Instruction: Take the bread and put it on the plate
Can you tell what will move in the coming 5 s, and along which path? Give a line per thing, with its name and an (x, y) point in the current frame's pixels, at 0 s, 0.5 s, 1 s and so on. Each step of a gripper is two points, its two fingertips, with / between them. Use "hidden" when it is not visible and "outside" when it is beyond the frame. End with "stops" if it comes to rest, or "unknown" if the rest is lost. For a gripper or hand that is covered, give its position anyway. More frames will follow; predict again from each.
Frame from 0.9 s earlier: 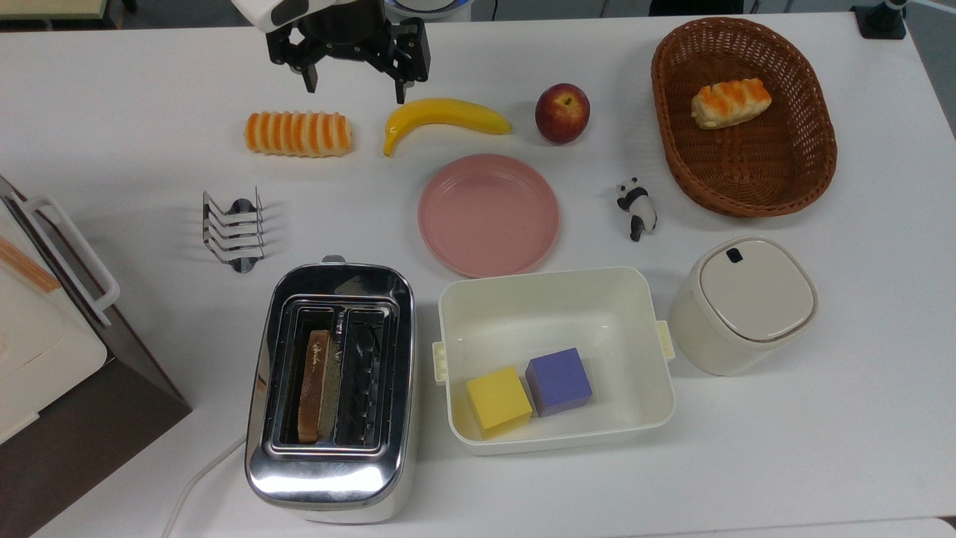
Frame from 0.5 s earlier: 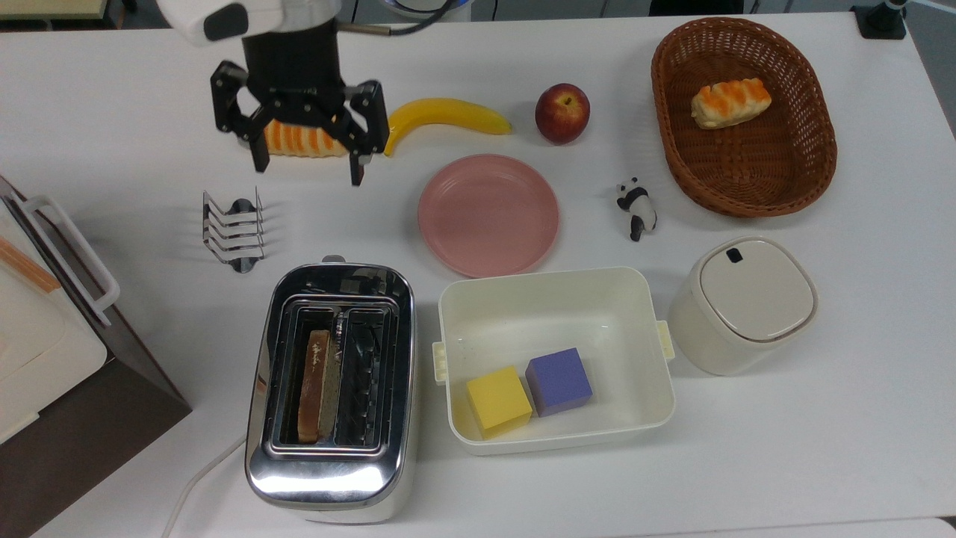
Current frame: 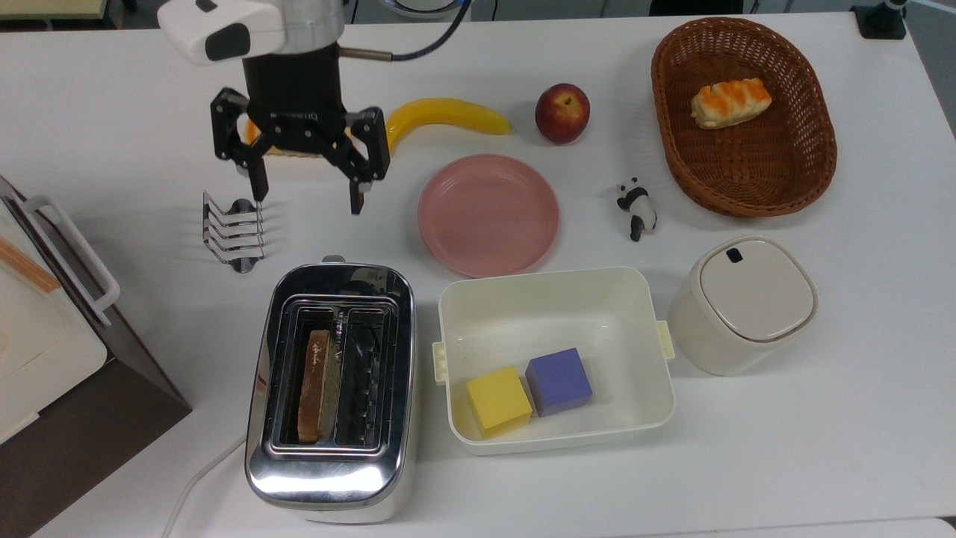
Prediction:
slice of bread: (320, 384) (320, 384) (320, 384) (308, 383) (296, 371) (307, 283) (390, 178) (449, 157) (484, 176) (500, 217) (490, 217)
gripper: (266, 196)/(353, 208) (271, 271)/(354, 285) (274, 315)/(353, 331) (301, 347)/(322, 351) (298, 336)/(307, 338) (284, 226)/(294, 228) (375, 130)/(383, 129) (427, 134)/(434, 134) (467, 161)/(473, 161) (481, 189)/(509, 189) (424, 156)/(496, 155)

